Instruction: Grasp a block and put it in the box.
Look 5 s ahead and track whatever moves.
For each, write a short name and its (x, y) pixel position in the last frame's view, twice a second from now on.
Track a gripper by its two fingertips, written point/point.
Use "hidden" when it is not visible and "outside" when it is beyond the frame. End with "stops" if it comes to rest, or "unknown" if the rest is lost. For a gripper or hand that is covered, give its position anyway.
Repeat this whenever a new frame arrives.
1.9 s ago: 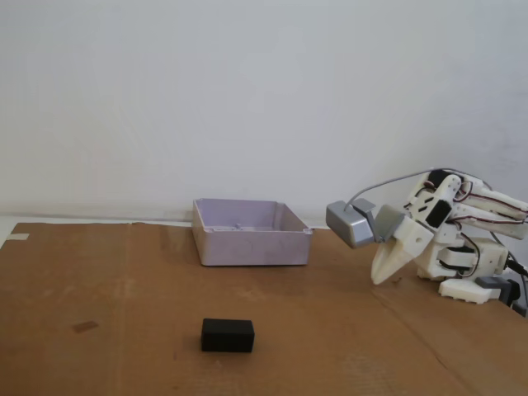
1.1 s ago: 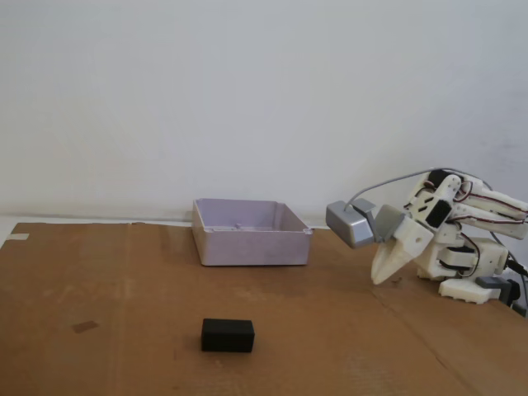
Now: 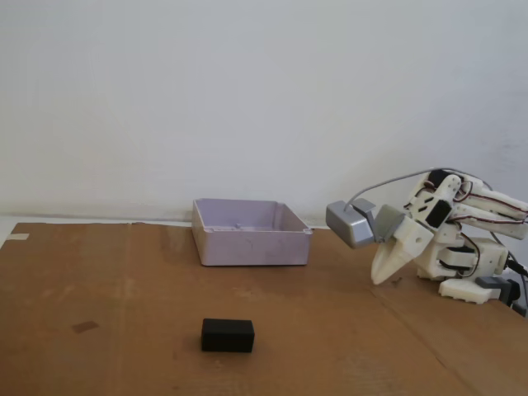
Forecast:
gripper: (372, 280)/(372, 280) (372, 280)/(372, 280) (372, 280)/(372, 280) (363, 279)/(363, 279) (346, 259)/(346, 259) (328, 237)/(328, 237) (312, 231)/(312, 231) (299, 230)/(299, 230) (286, 230)/(286, 230) (266, 236)/(266, 236) (258, 277)/(258, 277)

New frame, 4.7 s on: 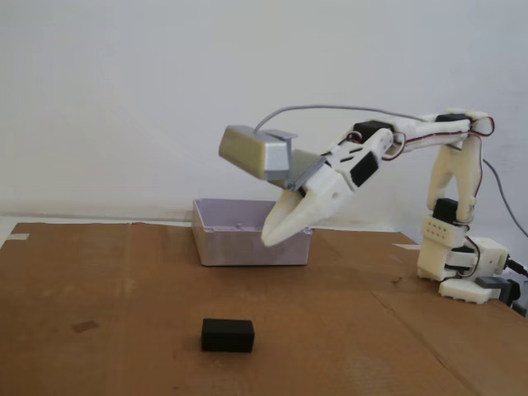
gripper: (261, 241)/(261, 241) (246, 286)/(246, 286) (222, 256)/(222, 256) (231, 273)/(231, 273) (226, 273)/(200, 241) (232, 272)/(190, 220) (239, 296)/(194, 248) (245, 303)/(198, 256) (246, 320)/(198, 278) (242, 330)/(193, 289) (238, 339)/(188, 299)

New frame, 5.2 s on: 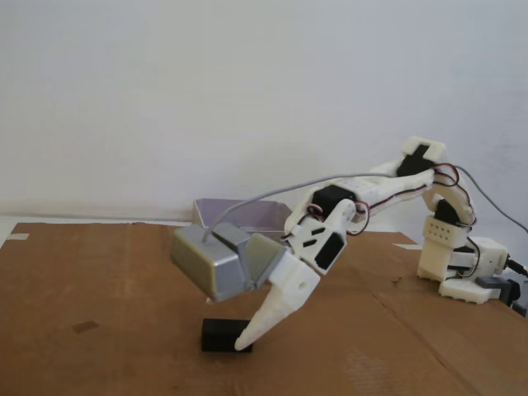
black rectangular block: (228, 335) (228, 334) (228, 334) (228, 333) (228, 331) (228, 331) (226, 327) (222, 309) (226, 281) (212, 261) (207, 240)
gripper: (235, 338)/(186, 297) (229, 335)/(180, 295) (230, 343)/(180, 306) (230, 343)/(180, 306) (224, 344)/(203, 328) (224, 344)/(209, 332) (221, 339)/(205, 327) (210, 316)/(196, 300) (219, 289)/(204, 274) (201, 263)/(187, 248) (196, 245)/(183, 228)

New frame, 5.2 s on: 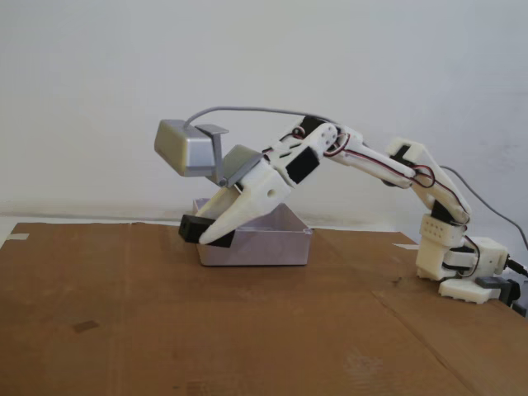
black rectangular block: (207, 231) (210, 234) (223, 237) (229, 212) (238, 197) (249, 186) (262, 199) (255, 219) stops
gripper: (199, 236)/(186, 220) (201, 239)/(188, 223) (219, 255)/(205, 243) (220, 217)/(207, 203) (227, 202)/(216, 189) (239, 191)/(229, 179) (252, 204)/(241, 194) (244, 221)/(235, 210) (242, 224)/(234, 213) (244, 221)/(237, 210) (246, 220)/(238, 209)

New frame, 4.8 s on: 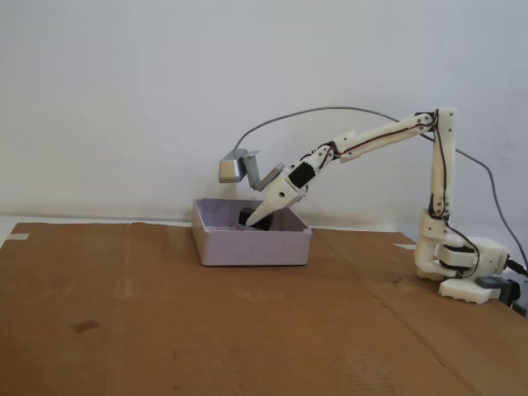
black rectangular block: (256, 219) (255, 227) (254, 234) stops
gripper: (245, 220)/(238, 209) (246, 220)/(237, 208) (246, 220)/(234, 203) (243, 220)/(243, 219) (226, 196)/(226, 196) (225, 194)/(225, 194) (236, 173)/(235, 173) (267, 174)/(267, 174) (299, 187)/(299, 187) (321, 206)/(321, 206) (329, 217)/(329, 217)

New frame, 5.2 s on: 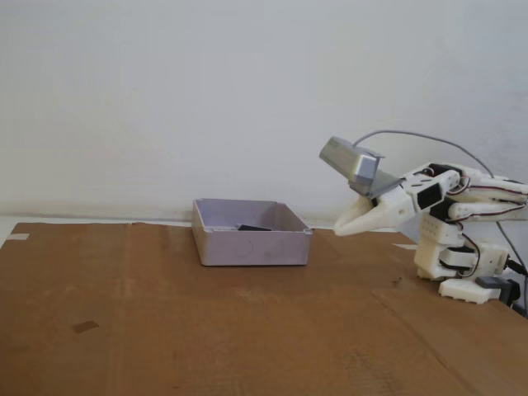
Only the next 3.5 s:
gripper: (333, 225)/(333, 225) (333, 225)/(333, 225) (333, 224)/(333, 224) (350, 261)/(350, 261) (372, 282)/(372, 282) (377, 283)/(377, 283) stops

